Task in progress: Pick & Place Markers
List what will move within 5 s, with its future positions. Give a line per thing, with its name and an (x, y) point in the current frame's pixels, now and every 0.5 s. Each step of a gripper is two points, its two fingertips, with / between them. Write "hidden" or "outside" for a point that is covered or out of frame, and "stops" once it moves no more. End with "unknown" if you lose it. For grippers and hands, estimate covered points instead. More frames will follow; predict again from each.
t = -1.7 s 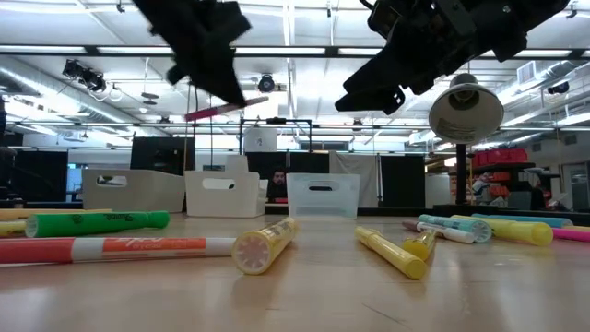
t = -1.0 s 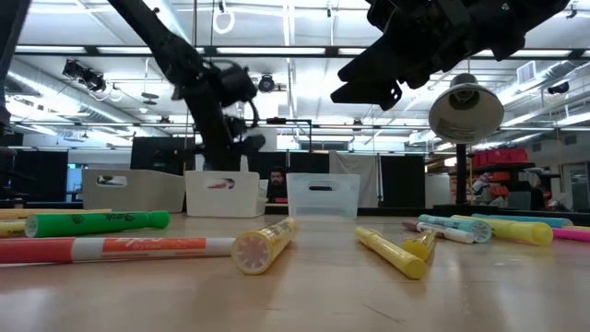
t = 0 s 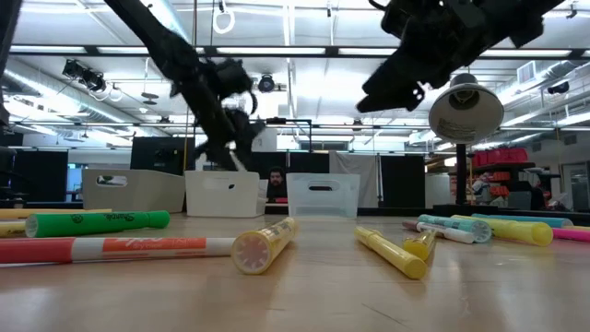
light blue highlighter: (521, 221) (521, 221) (502, 214) (456, 195) (380, 152) (315, 155) (318, 189) (326, 207) (328, 211) stops
robot's left gripper: (242, 175)/(255, 171) (255, 137)/(266, 134) (263, 130)/(274, 125) (264, 128)/(275, 124) (264, 127)/(275, 123) (265, 127)/(275, 123) (265, 125)/(276, 122) (265, 125)/(276, 122) (267, 123)/(277, 119) stops
robot's right gripper: (366, 91)/(361, 109) (450, 149)/(444, 158) (492, 216)/(506, 216) (488, 229)/(493, 229) (347, 118)/(350, 121) (306, 159)/(309, 160) (308, 191)/(312, 192) (319, 203)/(328, 205) (312, 151)/(324, 155) (329, 50)/(330, 58) (491, 67)/(482, 79)

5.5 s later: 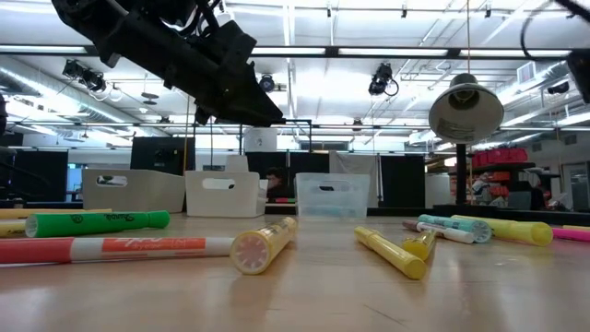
thin yellow marker: (583, 230) (580, 229) (552, 200) (431, 94) (358, 25) (352, 6) (347, 18) (343, 14) (332, 21) (275, 72) (215, 136)
robot's left gripper: (271, 123)/(280, 116) (271, 123)/(280, 116) (273, 122)/(282, 114) (300, 91)/(305, 76) (343, 28)/outside (344, 6)/outside outside outside outside (271, 76)/(273, 74) (218, 130)/(221, 130)
robot's right gripper: outside outside outside (427, 119)/(427, 119) (341, 6)/(341, 7) (341, 6)/(341, 7) (351, 41)/(351, 41) (344, 29)/(345, 30) (343, 26)/(345, 31) (349, 54)/(355, 62) (346, 59)/(353, 66)

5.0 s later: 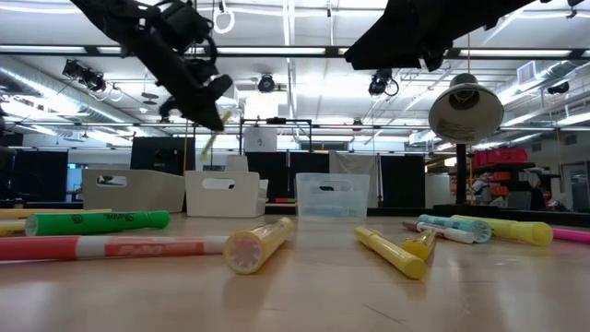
thin yellow marker: (215, 136) (147, 160) hidden hidden hidden hidden hidden hidden hidden hidden hidden
red Expo marker: (114, 247) (118, 243) (117, 244) (117, 244) (116, 244) (116, 244) (116, 244) (116, 244) (118, 242) (133, 237) (175, 210)
robot's left gripper: (218, 130)/(221, 130) (152, 158)/(155, 158) (144, 188)/(148, 189) (139, 192)/(148, 195) (153, 151)/(167, 153) (188, 103)/(196, 98) (197, 94)/(202, 89) (197, 193)/(176, 191) (190, 227)/(152, 238) (167, 242)/(143, 250) (178, 236)/(174, 237)

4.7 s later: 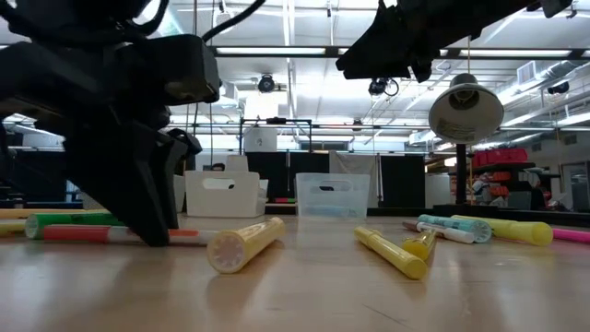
red Expo marker: (141, 235) (198, 194) (239, 106) (230, 153) hidden hidden hidden hidden hidden hidden hidden
green Sharpie highlighter: (97, 222) (93, 222) (93, 222) (93, 222) (93, 222) (93, 222) (93, 222) (93, 222) (93, 222) (93, 222) (111, 222)
robot's left gripper: (163, 248)/(154, 251) (213, 191)/(212, 190) (250, 103)/(252, 103) (239, 168)/(241, 168) (230, 202)/(233, 202) (228, 202)/(239, 202) (252, 137)/(263, 132) (263, 27)/(266, 17) (167, 116)/(164, 106) (141, 208)/(149, 214) (165, 224)/(170, 227)

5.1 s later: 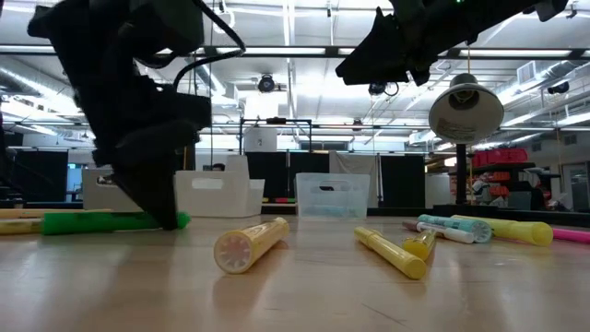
green Sharpie highlighter: (115, 221) (259, 168) (342, 37) (347, 31) (346, 34) (335, 83) (320, 150) (323, 191) (330, 207) stops
robot's left gripper: (173, 222)/(178, 224) (295, 156)/(301, 153) (359, 13)/(362, 3) outside (359, 4)/outside (284, 93)/(296, 86) (262, 107)/(274, 105) (261, 107)/(273, 105) (261, 107)/(273, 105) (257, 108)/(268, 107) (216, 65)/(218, 53)
robot's right gripper: (337, 73)/(344, 81) (356, 109)/(360, 115) (360, 76)/(363, 98) (327, 13)/(329, 35) (328, 26)/(328, 32) (337, 93)/(339, 96) (313, 163)/(316, 164) (320, 196)/(324, 198) (321, 197)/(329, 200) (305, 134)/(309, 137) (319, 97)/(319, 98)

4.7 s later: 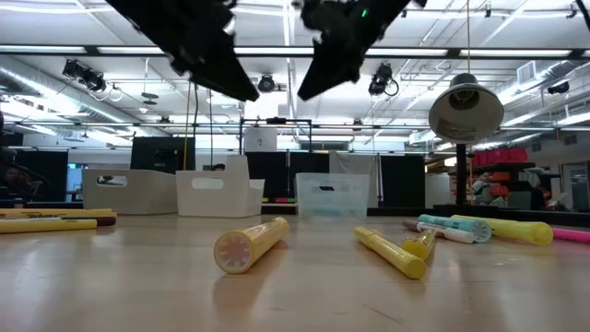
slim yellow highlighter: (32, 226) (32, 226) (32, 226) (32, 226) (32, 226) (32, 226) (32, 226) (33, 226) (36, 226) (52, 226) (71, 222)
robot's left gripper: (246, 95)/(255, 94) (133, 80)/(117, 53) outside outside outside outside outside outside outside outside (9, 212)/(9, 212)
robot's right gripper: (302, 97)/(304, 99) (327, 102)/(327, 104) (315, 90)/(315, 92) stops

